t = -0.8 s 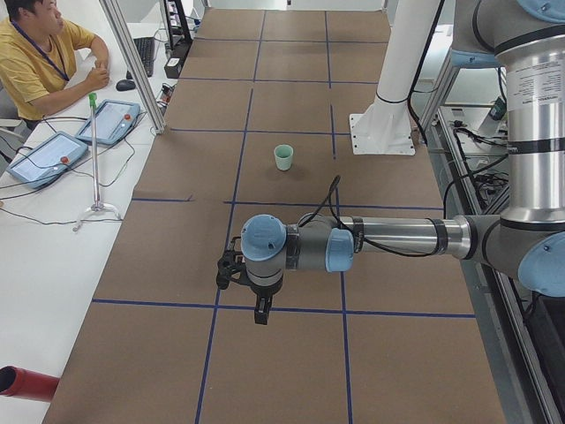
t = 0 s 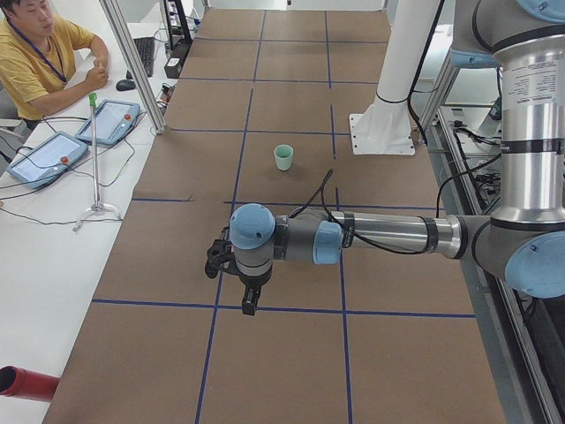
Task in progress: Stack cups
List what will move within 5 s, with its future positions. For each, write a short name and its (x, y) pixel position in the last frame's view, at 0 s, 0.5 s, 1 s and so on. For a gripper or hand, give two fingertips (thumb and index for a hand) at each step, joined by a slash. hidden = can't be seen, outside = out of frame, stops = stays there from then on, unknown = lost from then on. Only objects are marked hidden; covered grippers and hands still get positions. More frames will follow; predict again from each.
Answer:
light green cup: hidden hidden hidden (279, 240) (279, 240) (279, 240) (277, 221) (275, 200) (269, 152) (273, 144) (278, 143)
robot gripper: (248, 314)/(252, 300) (254, 291)/(256, 278) (259, 269)/(261, 256) (265, 257)/(267, 245) (272, 257)/(274, 244) (278, 250)/(278, 241) (277, 228)/(277, 220) (275, 206)/(275, 198) (275, 157)/(268, 151) (279, 148)/(271, 142) (284, 146)/(277, 141)

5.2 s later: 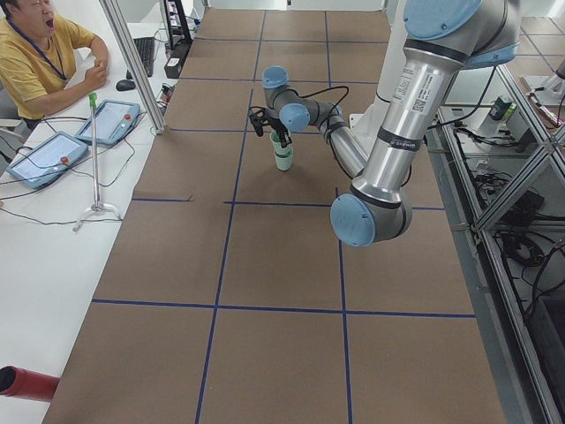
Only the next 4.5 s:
robot gripper: (286, 147)/(279, 141) (287, 153)/(280, 145) (287, 158)/(280, 149) (284, 191)/(279, 180) (276, 254)/(275, 241) (268, 317)/(271, 303) (268, 324)/(272, 310) (269, 327)/(272, 313) stops
human hand on the left: (102, 67)/(107, 72) (84, 48)/(90, 49) (67, 28)/(74, 27) (57, 18)/(64, 15) (55, 20)/(61, 16) (53, 22)/(58, 17) (53, 23)/(59, 18) (53, 24)/(60, 19) (62, 30)/(69, 28) (78, 41)/(86, 42)

